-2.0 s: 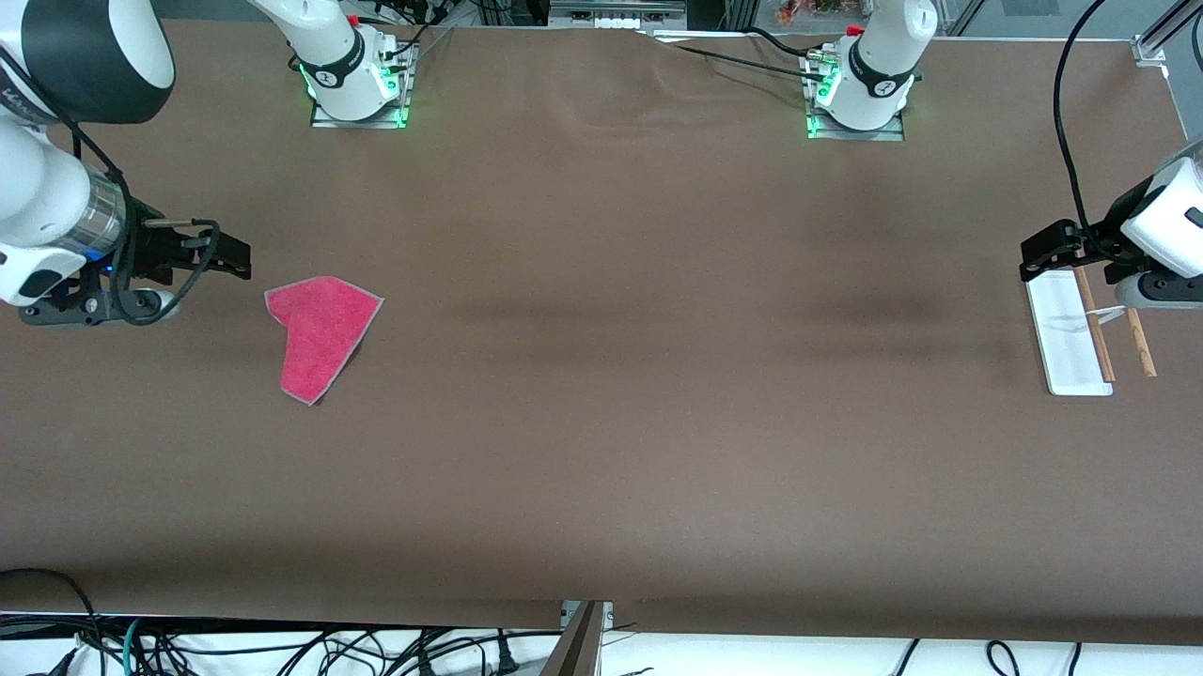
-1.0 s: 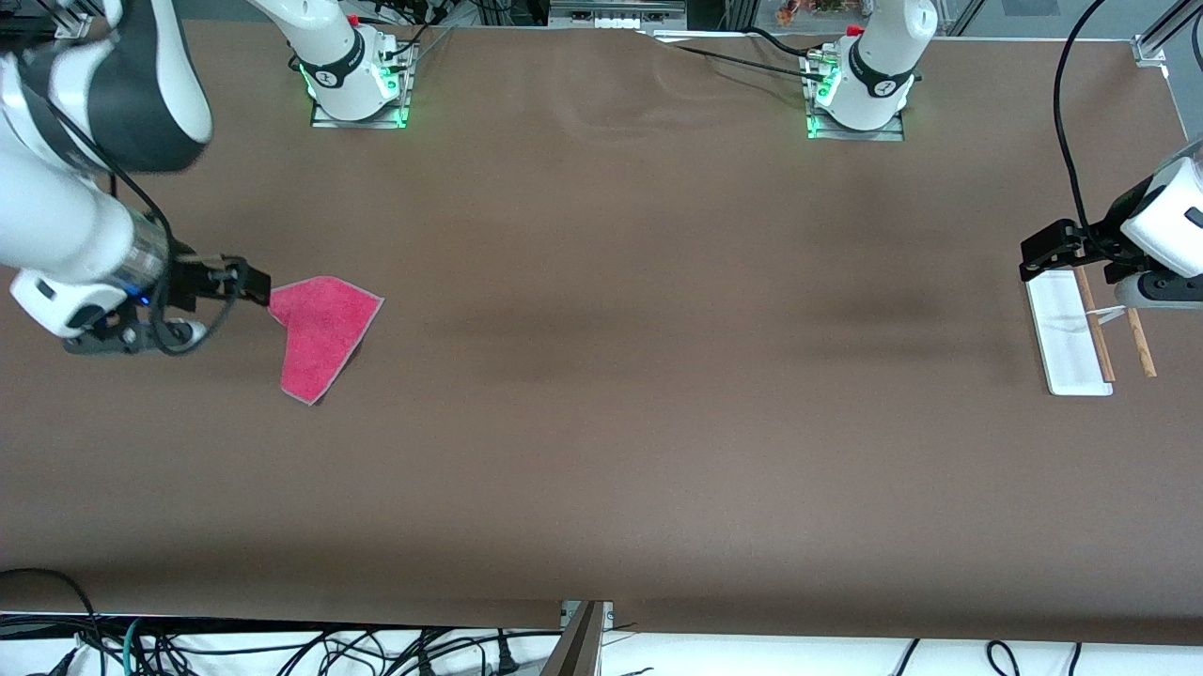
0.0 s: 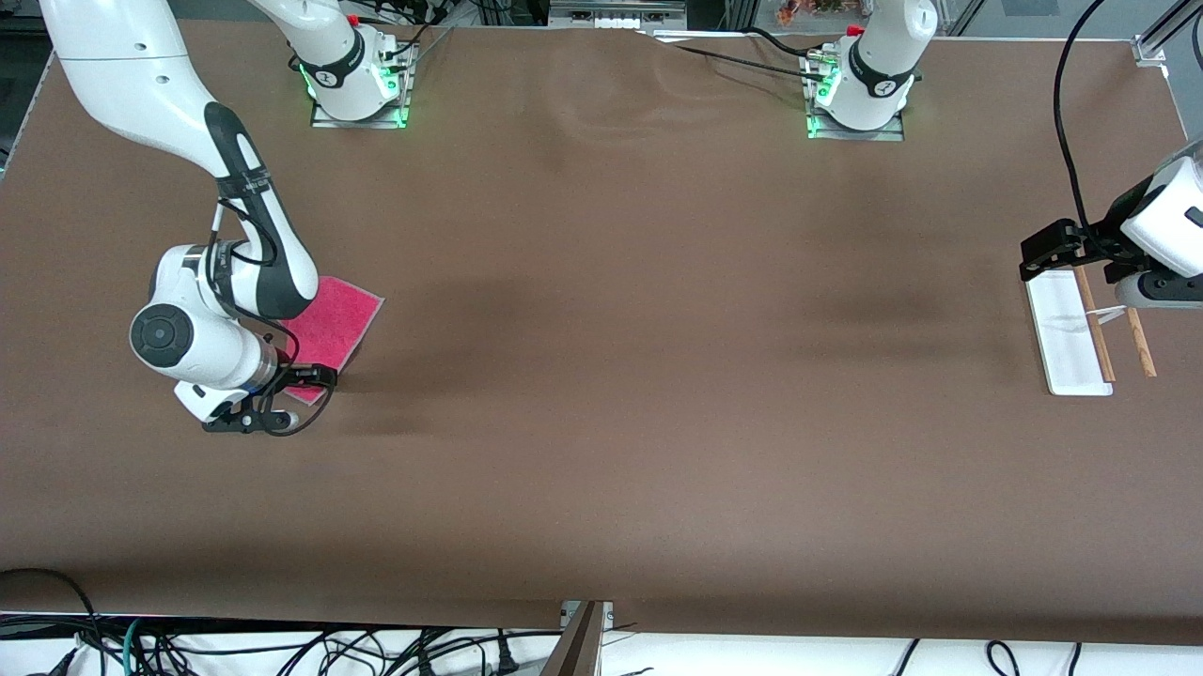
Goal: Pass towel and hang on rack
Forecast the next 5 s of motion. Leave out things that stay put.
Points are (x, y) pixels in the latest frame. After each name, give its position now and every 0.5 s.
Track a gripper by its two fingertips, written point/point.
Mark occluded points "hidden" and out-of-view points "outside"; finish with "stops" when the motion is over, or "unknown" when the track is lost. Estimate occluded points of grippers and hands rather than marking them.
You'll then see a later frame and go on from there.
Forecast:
pink towel: (321, 332) (321, 332) (322, 332) (323, 331) (327, 334) (419, 327) (511, 319) (608, 312) (661, 307) (696, 304) (714, 302)
robot's left gripper: (1024, 273)/(1103, 274) (1024, 273)/(1102, 274) (1024, 273)/(1102, 274) (1024, 273)/(1102, 274) (1024, 273)/(1102, 274) (1019, 270)/(1097, 273) (952, 249)/(1021, 260) (864, 239)/(914, 270) (829, 242)/(853, 296) (799, 279)/(805, 344) (778, 311)/(777, 376)
robot's right gripper: (275, 386)/(326, 384) (283, 388)/(327, 387) (297, 389)/(319, 388) (306, 389)/(308, 389) (317, 387)/(319, 387) (361, 350)/(363, 351) (475, 302)/(476, 303) (588, 280)/(589, 282) (684, 272)/(684, 274) (711, 271)/(711, 273) (711, 272)/(711, 274)

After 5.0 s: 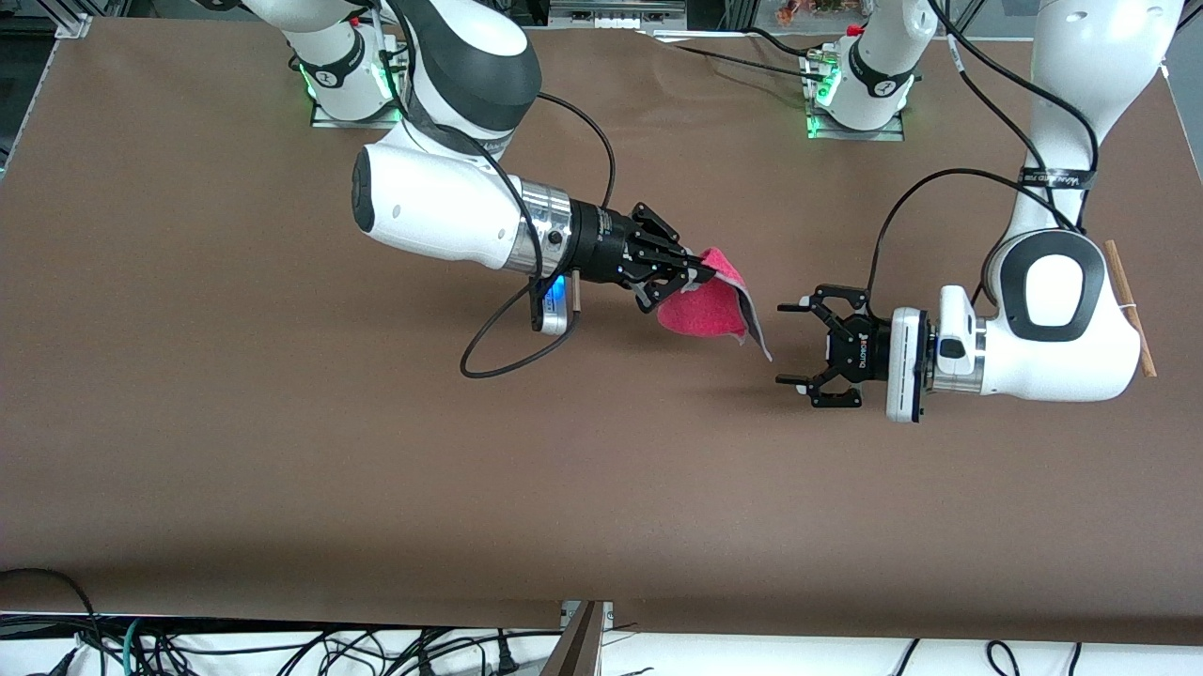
pink towel: (714, 302) (713, 302) (708, 303) (707, 305) (711, 323) (743, 335) (887, 357) (1032, 354) (1107, 339) stops
robot's left gripper: (779, 310)/(778, 375) (761, 312)/(757, 364) (744, 332)/(743, 334) (746, 333)/(746, 335) (746, 333)/(746, 335) (790, 342)/(789, 343) (938, 334)/(938, 335) (1090, 309)/(1090, 310) (1201, 288)/(1201, 289) outside (1189, 291)/(1192, 295)
robot's right gripper: (711, 272)/(711, 274) (711, 272)/(711, 274) (711, 272)/(711, 274) (708, 274)/(709, 278) (649, 276)/(656, 327) (511, 288)/(520, 358) (394, 279)/(418, 333) (278, 274)/(317, 303) (193, 251)/(253, 262) (177, 231)/(242, 238) (170, 230)/(237, 235)

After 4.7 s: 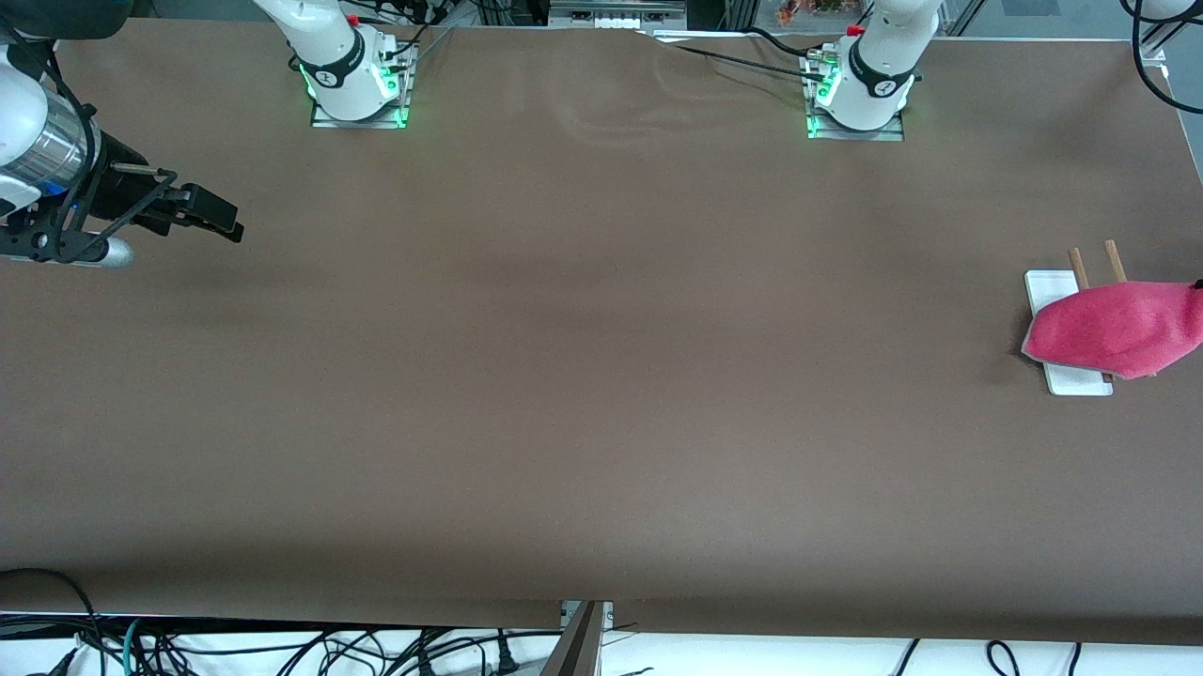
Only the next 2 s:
robot's left gripper: outside (1188, 286)/(1199, 301) outside outside (1121, 248)/(1180, 283)
robot's right gripper: (170, 230)/(236, 236) (164, 231)/(231, 236) (163, 232)/(232, 238) (157, 243)/(228, 245) (153, 249)/(225, 250)

